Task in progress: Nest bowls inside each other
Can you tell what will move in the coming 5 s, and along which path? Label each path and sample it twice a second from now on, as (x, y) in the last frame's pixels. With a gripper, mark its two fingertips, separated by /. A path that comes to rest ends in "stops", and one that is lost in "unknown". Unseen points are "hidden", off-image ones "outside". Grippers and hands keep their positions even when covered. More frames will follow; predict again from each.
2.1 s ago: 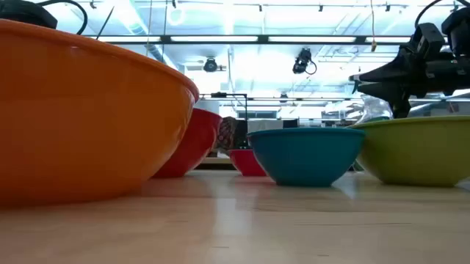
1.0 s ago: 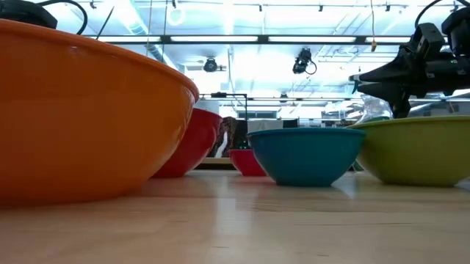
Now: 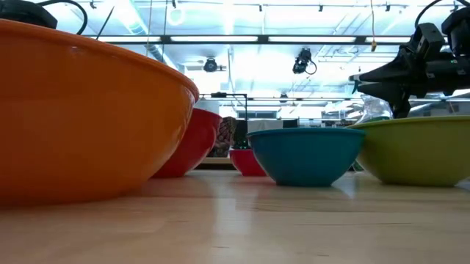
orange bowl: (81, 112) (81, 112) (81, 112) (81, 112) (81, 112) (81, 112) (81, 112) (81, 112) (81, 112) (93, 88) (107, 57)
robot's left gripper: (131, 101)/(135, 91) (133, 93)/(136, 77) (133, 60)/(131, 41) (130, 51)/(127, 32) (126, 23)/(124, 2) (114, 41)/(120, 25) (110, 48)/(118, 30) (110, 46)/(116, 26) stops
robot's right gripper: (358, 81)/(356, 90) (358, 81)/(356, 90) (358, 76)/(356, 86) (365, 30)/(361, 41) (358, 29)/(355, 41) (313, 49)/(316, 59) (273, 36)/(277, 47) (195, 47)/(211, 73) (166, 100)/(189, 119) (172, 142)/(178, 146) (152, 74)/(152, 74)

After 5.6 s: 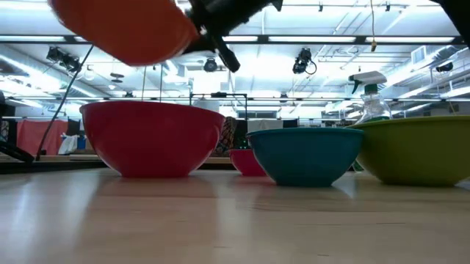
orange bowl: (125, 21) (149, 58) (173, 96) hidden hidden hidden hidden hidden hidden hidden hidden
large red bowl: (152, 139) (156, 139) (161, 139) stops
green bowl: (419, 151) (419, 151) (419, 151) (419, 151) (419, 151) (419, 151) (419, 151) (419, 151) (367, 111) (282, 44) (165, 48)
teal bowl: (306, 157) (306, 157) (306, 157) (306, 157) (306, 157) (306, 157) (306, 157) (306, 157) (296, 157) (279, 156) (275, 156)
robot's left gripper: (114, 8)/outside (113, 18)/outside (118, 33)/(125, 19) (130, 40)/(137, 28) (129, 40)/(136, 27) (127, 44)/(132, 30) (127, 43)/(132, 31) (127, 44)/(133, 32) (126, 44)/(133, 33) (127, 44)/(133, 31) (124, 40)/(131, 25)
robot's right gripper: (170, 52)/(171, 53) (210, 93)/(211, 94) (215, 109)/(215, 109) (196, 117)/(200, 120) (185, 94)/(199, 105) (259, 93)/(266, 99) (359, 120)/(351, 124) (375, 143)/(366, 144) (380, 139)/(379, 139) (294, 63)/(294, 64) (198, 63)/(198, 64)

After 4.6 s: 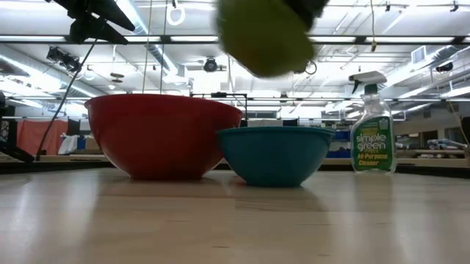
green bowl: (265, 31) (149, 54) (155, 99) hidden hidden hidden hidden hidden hidden hidden hidden
robot's left gripper: (127, 43)/(134, 30) (122, 38)/(129, 23) (119, 39)/(125, 25) (118, 40)/(125, 26) (118, 40)/(125, 26) (123, 44)/(129, 29) (133, 64)/(137, 50) (133, 62)/(138, 49) (140, 35)/(143, 18) stops
robot's right gripper: (269, 49)/(269, 50) (187, 68)/(188, 69) (198, 109)/(199, 109) (202, 111)/(206, 113) (207, 80)/(218, 88) (250, 67)/(258, 78) (281, 118)/(288, 127) (265, 101)/(273, 111) (197, 109)/(206, 112) (195, 132)/(203, 131) (208, 94)/(216, 97)

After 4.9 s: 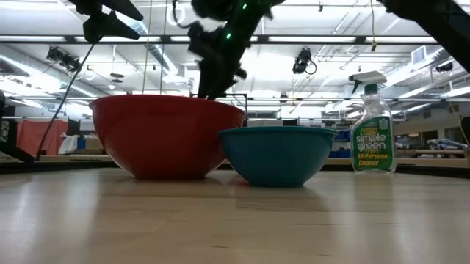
teal bowl: (278, 156) (278, 156) (278, 156) (278, 156) (278, 156) (280, 157) (279, 95) (246, 64) (203, 63) (172, 105) hidden
robot's right gripper: (200, 101)/(208, 102) (236, 100)/(241, 105) (264, 116)/(270, 123) (272, 125)/(275, 132) (286, 150)/(289, 152) (287, 151)/(288, 151) (286, 100)/(286, 101) (270, 64)/(270, 65) (215, 67)/(215, 68) (202, 120)/(203, 120) (195, 124)/(198, 126)

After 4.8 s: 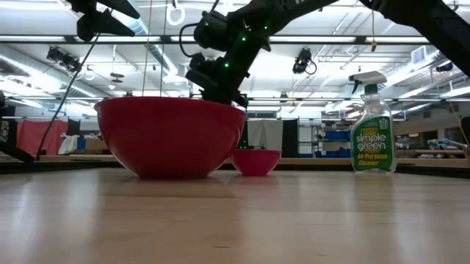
small pink bowl: (255, 163) (255, 163) (255, 163) (255, 163) (255, 163) (257, 161) (256, 153) (239, 121) (222, 89) (205, 69) (188, 93)
robot's right gripper: (201, 127)/(202, 127) (193, 107)/(201, 112) (238, 105)/(244, 108) (254, 128)/(260, 131) (261, 143)/(265, 146) (265, 166)/(269, 168) (272, 166)/(272, 166) (288, 141)/(288, 141) (258, 92)/(258, 92) (203, 75)/(203, 75) (194, 96)/(194, 96)

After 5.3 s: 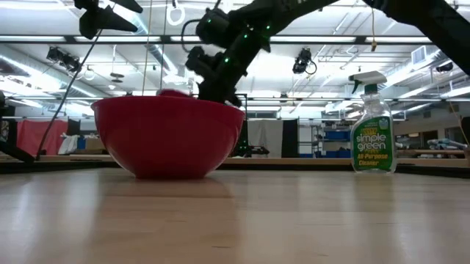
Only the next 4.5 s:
robot's left gripper: (137, 30)/(142, 13) (136, 32)/(141, 15) (132, 38)/(138, 22) (128, 35)/(133, 21) (123, 27)/(124, 9) (119, 43)/(119, 25) (125, 56)/(125, 39) (129, 70)/(128, 53) (127, 90)/(130, 75) (128, 89)/(131, 88)
robot's right gripper: (193, 119)/(194, 119) (190, 138)/(194, 139) (196, 121)/(204, 125) (210, 91)/(217, 96) (231, 52)/(238, 60) (284, 69)/(290, 80) (315, 76)/(319, 87) (328, 97)/(331, 107) (331, 102)/(334, 111) (335, 119)/(337, 122)

